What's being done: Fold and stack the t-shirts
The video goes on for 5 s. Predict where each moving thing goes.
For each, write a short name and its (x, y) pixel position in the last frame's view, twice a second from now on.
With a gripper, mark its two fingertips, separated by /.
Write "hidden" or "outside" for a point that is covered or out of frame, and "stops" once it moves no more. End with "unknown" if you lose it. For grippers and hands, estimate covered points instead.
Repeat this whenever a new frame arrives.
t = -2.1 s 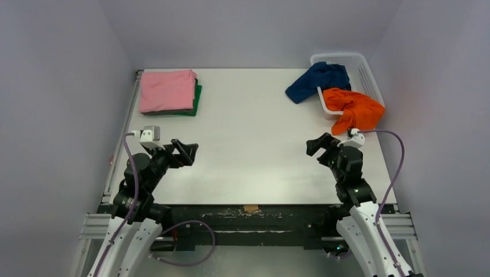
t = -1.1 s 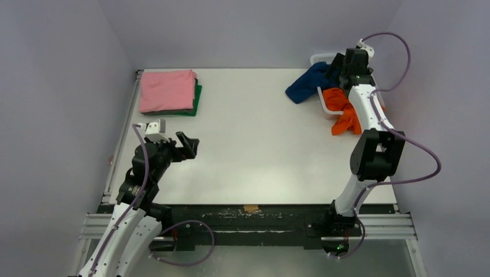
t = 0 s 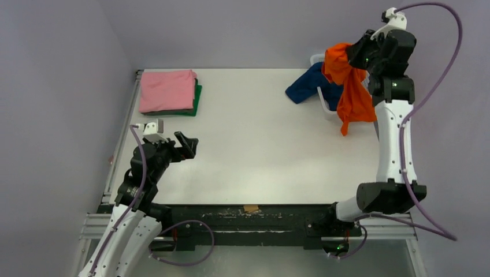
orange t-shirt: (351, 86) (258, 106) (247, 144) (249, 146) (249, 150) (252, 150) (252, 144) (242, 126) (235, 141) (238, 159) (240, 158)
robot's left gripper: (176, 141)/(196, 139) (169, 147)/(189, 142) (172, 158)/(191, 149) (189, 157)/(207, 148) (199, 143)/(212, 137) (206, 140)/(206, 140) (202, 140)/(202, 140) (178, 114)/(178, 114) (131, 132)/(131, 132) (171, 99)/(171, 99) (179, 123)/(200, 116)
robot's right gripper: (349, 50)/(349, 50) (256, 65)/(256, 65) (297, 131)/(314, 134) (246, 146)/(262, 139) (231, 126)/(246, 121) (252, 126)/(259, 125) (263, 124)/(263, 124) (296, 99)/(296, 99) (317, 111)/(317, 111) (286, 104)/(287, 104) (274, 119)/(291, 118)

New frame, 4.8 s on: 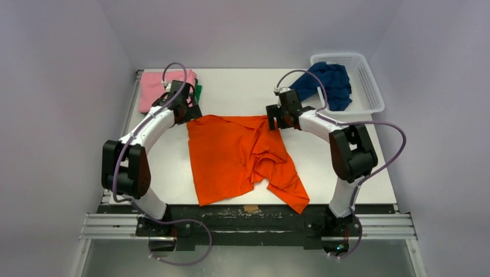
orange t-shirt: (240, 158) (240, 158) (244, 150) (249, 133) (249, 132) (249, 132) (249, 132) (247, 131) (235, 132) stops
robot's left gripper: (174, 123)/(195, 116) (208, 163)/(226, 159) (219, 148)/(237, 142) (211, 138)/(230, 132) (193, 167)/(211, 162) (206, 163)/(215, 162) (217, 168)/(217, 168) (195, 156)/(195, 156) (185, 152)/(185, 152) stops
robot's right gripper: (271, 124)/(287, 122) (256, 151)/(272, 148) (252, 142)/(268, 143) (264, 122)/(280, 126) (289, 136)/(307, 142) (292, 137)/(310, 143) (295, 137)/(313, 144) (299, 150)/(315, 156) (282, 183)/(297, 182) (280, 177)/(292, 177) (289, 174)/(289, 174)

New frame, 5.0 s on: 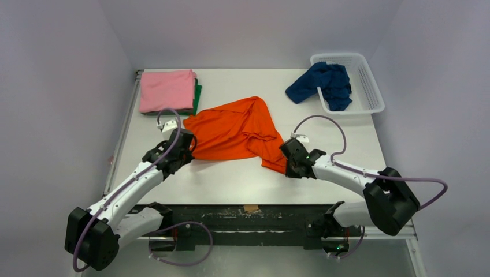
orange t-shirt: (236, 132) (239, 123) (243, 116) (256, 142) (251, 158) (251, 165) (251, 164) (252, 162) (257, 151) (259, 144) (259, 143)
robot's left gripper: (185, 156)/(185, 156) (172, 107)/(172, 107) (137, 82)/(137, 82) (100, 102)/(100, 102) (173, 86)/(173, 86) (184, 113)/(203, 107) (194, 128)/(214, 122) (204, 139)/(222, 133) (214, 120)/(231, 112) (214, 108)/(231, 101) (194, 154)/(214, 149)
robot's right gripper: (289, 174)/(289, 174) (314, 117)/(314, 117) (347, 71)/(347, 71) (413, 78)/(413, 78) (327, 64)/(327, 64) (281, 103)/(297, 105) (277, 106)/(293, 109) (279, 121)/(294, 126) (280, 99)/(293, 105) (283, 101)/(297, 106) (293, 126)/(309, 131)

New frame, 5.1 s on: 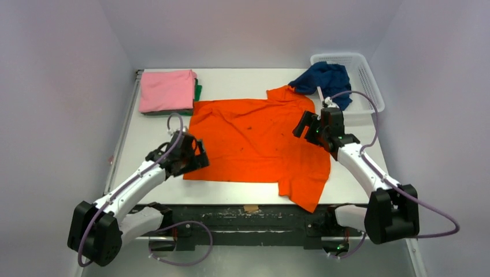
robot's left gripper: (188, 170)/(208, 163) (183, 180)/(191, 174) (189, 177)/(189, 177) (185, 166)/(185, 166) (185, 165)/(185, 165) (184, 166)/(184, 166) (181, 182)/(181, 182) (186, 167)/(186, 167) (188, 147)/(188, 147) (179, 138)/(196, 125) (196, 155)/(214, 145)
robot's right gripper: (294, 130)/(310, 137) (296, 133)/(311, 141) (298, 135)/(313, 142) (281, 161)/(297, 162) (287, 201)/(298, 199) (292, 199)/(292, 199) (299, 210)/(299, 210) (296, 175)/(296, 175) (298, 144)/(298, 144) (298, 124)/(311, 125) (288, 148)/(301, 149)

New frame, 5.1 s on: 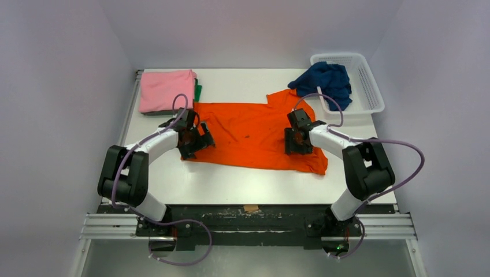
orange t-shirt: (256, 135) (256, 135) (256, 135) (256, 135) (256, 141) (258, 150) (259, 157) stops
robot's left gripper: (196, 157)/(214, 147) (196, 156)/(214, 147) (194, 156)/(212, 147) (197, 151)/(215, 142) (204, 153)/(223, 146) (198, 179)/(217, 172) (198, 195)/(218, 187) (184, 156)/(205, 147) (184, 124)/(199, 118) (188, 127)/(198, 122) (190, 127)/(201, 122)
robot's right gripper: (289, 152)/(300, 152) (301, 150)/(301, 150) (306, 130)/(315, 127) (288, 131)/(307, 130) (275, 154)/(292, 154) (284, 174)/(302, 176) (289, 181)/(308, 183) (284, 144)/(305, 148) (282, 104)/(300, 109) (285, 102)/(303, 107) (287, 117)/(304, 121)

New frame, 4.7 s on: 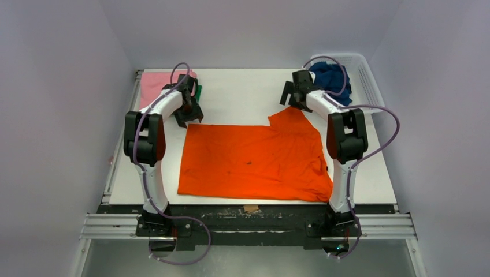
orange t-shirt: (258, 161) (258, 161) (258, 161) (263, 157) (265, 156) stops
dark blue t-shirt: (322, 84) (322, 84) (322, 84) (322, 83) (324, 82) (325, 81) (325, 80) (329, 77) (332, 81) (334, 85) (335, 85)
robot's left gripper: (188, 127)/(199, 122) (190, 127)/(201, 122) (190, 129)/(200, 124) (195, 128)/(205, 122) (198, 124)/(208, 119) (199, 123)/(209, 118) (204, 123)/(207, 122) stops
robot's right gripper: (285, 103)/(303, 108) (289, 121)/(307, 124) (288, 134)/(306, 138) (303, 130)/(320, 135) (303, 129)/(320, 133) (302, 128)/(320, 130) (303, 128)/(320, 130) (301, 114)/(318, 113) (292, 107)/(309, 107) (295, 92)/(311, 95) (288, 96)/(301, 98)

